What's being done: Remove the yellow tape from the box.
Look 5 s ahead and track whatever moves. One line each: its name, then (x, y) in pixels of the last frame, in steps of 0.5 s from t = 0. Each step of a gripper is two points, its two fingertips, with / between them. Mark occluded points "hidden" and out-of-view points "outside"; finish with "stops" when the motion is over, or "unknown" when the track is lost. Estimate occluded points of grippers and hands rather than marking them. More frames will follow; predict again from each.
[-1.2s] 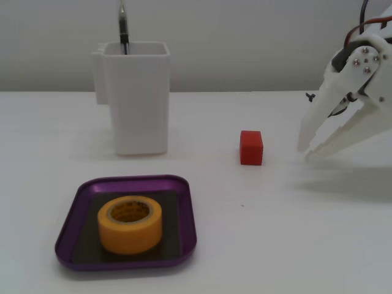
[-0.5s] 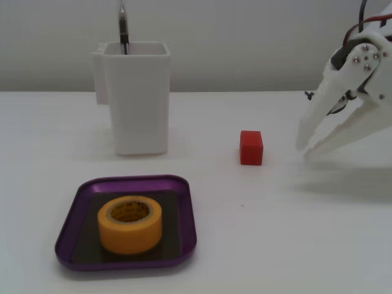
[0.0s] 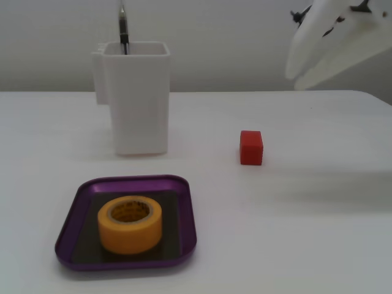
yellow tape roll: (130, 225) (130, 225) (130, 225) (130, 225) (135, 222) (127, 110) (179, 125) (247, 178) (255, 199) stops
white robot gripper: (290, 78)/(297, 88) (185, 129)/(229, 132) (133, 184)/(189, 182) (128, 216)/(184, 210) (144, 218)/(173, 220) (139, 108)/(166, 116) (190, 123)/(214, 130) (257, 175)/(277, 179) (238, 154)/(276, 156) (267, 58)/(307, 79) (289, 127)/(325, 145)

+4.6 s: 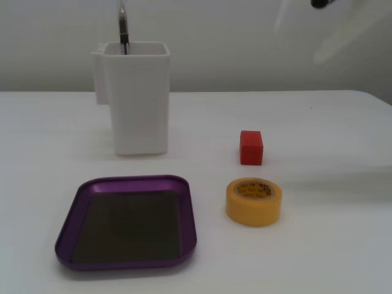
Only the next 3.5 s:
white robot gripper: (276, 36)/(316, 61) (292, 149)/(328, 166) (320, 162)/(328, 171) stops

